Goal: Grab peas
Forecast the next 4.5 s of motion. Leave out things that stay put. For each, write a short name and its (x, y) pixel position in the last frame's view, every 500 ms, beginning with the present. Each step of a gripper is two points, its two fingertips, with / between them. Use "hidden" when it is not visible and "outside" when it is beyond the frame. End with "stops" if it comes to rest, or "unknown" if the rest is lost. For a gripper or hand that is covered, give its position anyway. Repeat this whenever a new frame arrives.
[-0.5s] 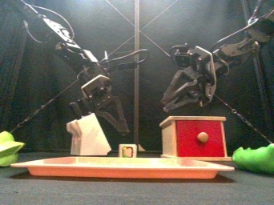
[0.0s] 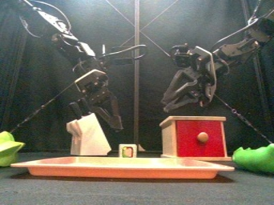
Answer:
green toy pea pod: (258, 159) (258, 159) (258, 159) (258, 159) (258, 159) (258, 159) (258, 159) (258, 159) (258, 159) (252, 160)
left gripper: (121, 130)/(117, 131) (113, 113)/(109, 114) (105, 96)/(101, 97) (100, 93)/(96, 94) (98, 95)/(94, 97) (97, 99)/(93, 101) (97, 102)/(93, 103) (97, 106)/(92, 107) (98, 104)/(94, 106) (97, 110)/(93, 112)
right gripper: (163, 102)/(166, 110) (175, 104)/(180, 114) (188, 105)/(194, 117) (213, 89)/(222, 107) (232, 107)/(244, 120) (243, 131)/(258, 138) (239, 145)/(264, 149) (241, 161)/(263, 157) (242, 170)/(259, 162) (241, 172)/(251, 166)

